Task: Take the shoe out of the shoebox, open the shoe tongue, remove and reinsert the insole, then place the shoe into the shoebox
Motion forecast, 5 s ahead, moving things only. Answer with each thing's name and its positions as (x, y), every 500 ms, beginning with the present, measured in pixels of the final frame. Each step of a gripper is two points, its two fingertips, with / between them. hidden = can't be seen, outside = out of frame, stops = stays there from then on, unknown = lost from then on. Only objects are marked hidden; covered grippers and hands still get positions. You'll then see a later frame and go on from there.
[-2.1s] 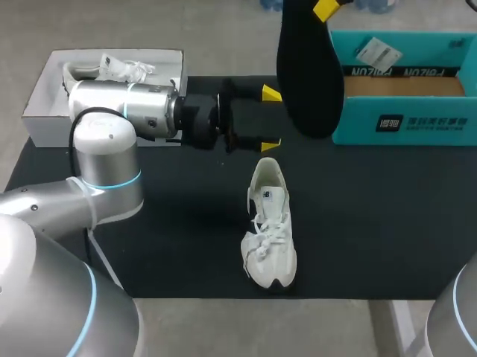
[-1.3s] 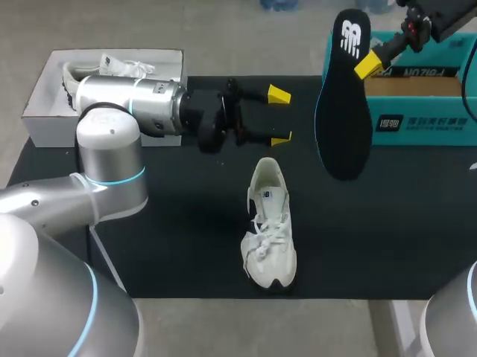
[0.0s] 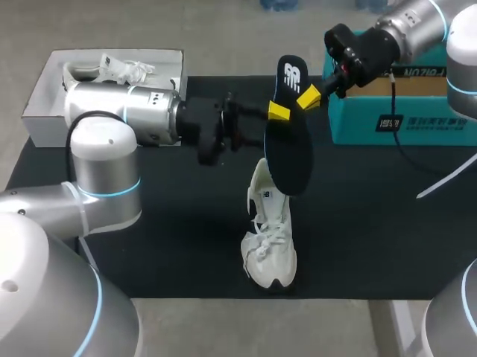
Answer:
black and blue insole: (289, 128) (289, 129) (282, 137) (277, 142) (277, 141) (280, 141) (281, 141) (280, 134) (279, 124) (277, 113) (279, 96)
robot's left gripper: (289, 116)/(287, 140) (290, 127)/(290, 129) (283, 131)/(282, 132) (276, 136)/(276, 137) (279, 132)/(278, 133) (279, 135)/(279, 136) (281, 135)/(281, 136) (283, 125)/(283, 126) (277, 119)/(276, 120) (274, 117)/(274, 118) (278, 98)/(278, 99)
robot's right gripper: (301, 107)/(301, 107) (300, 108)/(300, 109) (330, 93)/(334, 105) (344, 74)/(360, 78) (344, 51)/(369, 38) (335, 42)/(361, 24) stops

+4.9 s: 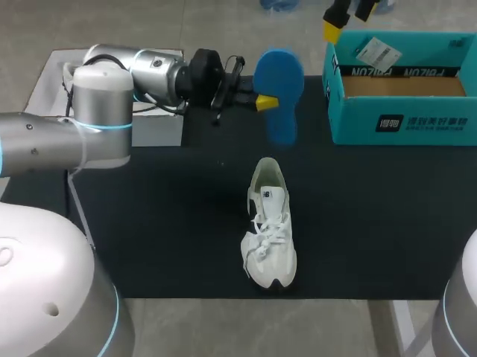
black and blue insole: (279, 96) (279, 94) (278, 92) (278, 94) (278, 102) (276, 102) (276, 102) (276, 98) (274, 90) (267, 98) (269, 97)
robot's left gripper: (279, 98)/(278, 100) (276, 95)/(275, 95) (276, 94)/(276, 94) (278, 88)/(278, 88) (279, 94)/(279, 93) (276, 95)/(276, 94) (276, 95)/(276, 94) (276, 95)/(276, 94) (272, 85)/(272, 85) (267, 101)/(266, 101) (268, 102)/(267, 103)
robot's right gripper: (332, 43)/(359, 24) (331, 42)/(358, 23) (331, 42)/(358, 23) (331, 42)/(359, 23) (332, 43)/(359, 23) (330, 42)/(360, 22) (308, 46)/(344, 26) stops

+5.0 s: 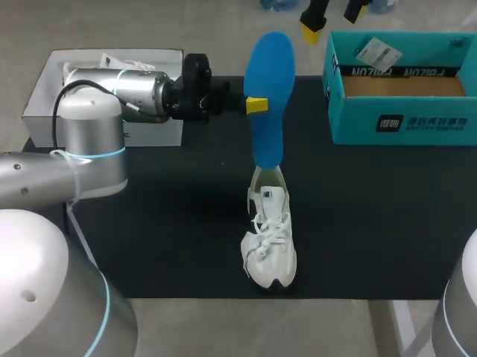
black and blue insole: (269, 97) (268, 98) (264, 116) (261, 128) (262, 129) (258, 141) (253, 153) (258, 138) (255, 123) stops
robot's left gripper: (268, 102)/(267, 103) (271, 94)/(271, 95) (256, 122)/(255, 124) (266, 133)/(265, 135) (265, 131)/(264, 132) (260, 134)/(260, 136) (253, 148)/(253, 149) (258, 126)/(258, 128) (255, 118)/(255, 119) stops
robot's right gripper: (311, 44)/(347, 25) (311, 44)/(347, 25) (311, 44)/(347, 25) (311, 44)/(347, 25) (311, 44)/(347, 25) (311, 44)/(347, 25) (311, 44)/(346, 25) (311, 44)/(346, 25) (311, 44)/(347, 25) (331, 54)/(363, 44) (321, 75)/(343, 78)

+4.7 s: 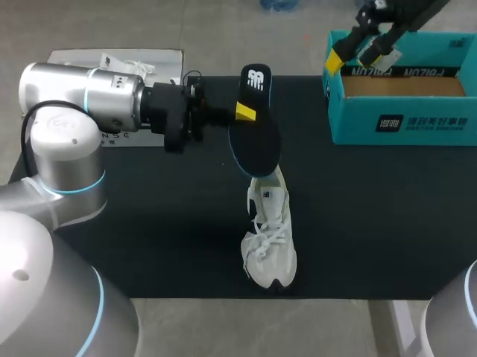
black and blue insole: (255, 123) (255, 123) (255, 123) (255, 123) (255, 123) (255, 123) (256, 122) (256, 121) (275, 106) stops
robot's left gripper: (255, 118)/(255, 119) (255, 118)/(255, 119) (255, 118)/(255, 119) (255, 118)/(255, 119) (255, 118)/(255, 119) (255, 118)/(255, 119) (255, 118)/(255, 119) (255, 117)/(255, 119) (238, 112)/(231, 145) (231, 111)/(219, 153) (231, 112)/(219, 154)
robot's right gripper: (330, 73)/(359, 68) (319, 74)/(335, 81) (319, 86)/(323, 98) (308, 91)/(312, 110) (277, 100)/(282, 118) (262, 108)/(266, 127) (262, 118)/(264, 125) (263, 117)/(263, 118) (281, 107)/(282, 107) stops

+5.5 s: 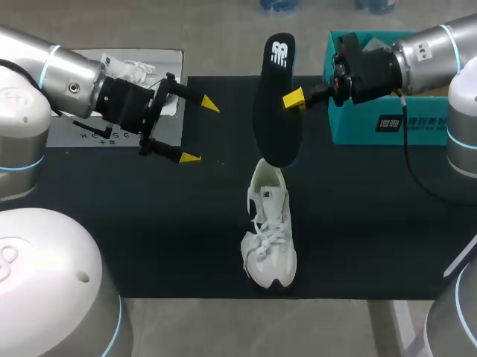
black and blue insole: (277, 103) (277, 103) (277, 103) (274, 103) (270, 112) (267, 128) (266, 127) (268, 123) (265, 136) (264, 150) (263, 167)
robot's left gripper: (217, 114)/(201, 156) (180, 136)/(163, 176) (162, 152)/(148, 190) (166, 150)/(152, 187) stops
robot's right gripper: (284, 104)/(284, 105) (284, 104)/(284, 105) (284, 104)/(284, 105) (287, 107)/(287, 107) (275, 113)/(275, 113) (272, 131)/(272, 131) (271, 129)/(271, 130) (273, 127)/(274, 127) (269, 134)/(270, 134) (270, 159)/(271, 159) (265, 173)/(266, 173)

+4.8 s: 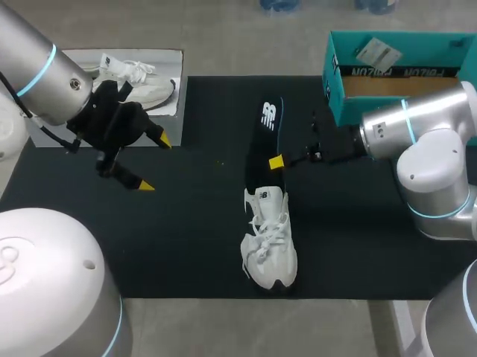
black and blue insole: (266, 158) (257, 180) (259, 184) (261, 187) (262, 193) (265, 193) (264, 195) (263, 208) (263, 210) (263, 211) (263, 216)
robot's right gripper: (271, 166)/(271, 166) (260, 186)/(261, 186) (264, 194)/(264, 194) (268, 187)/(269, 188) (266, 202)/(267, 202) (263, 190)/(273, 192) (266, 179)/(270, 179) (265, 199)/(266, 199) (261, 194)/(269, 196) (267, 181)/(271, 182) (267, 192)/(267, 193)

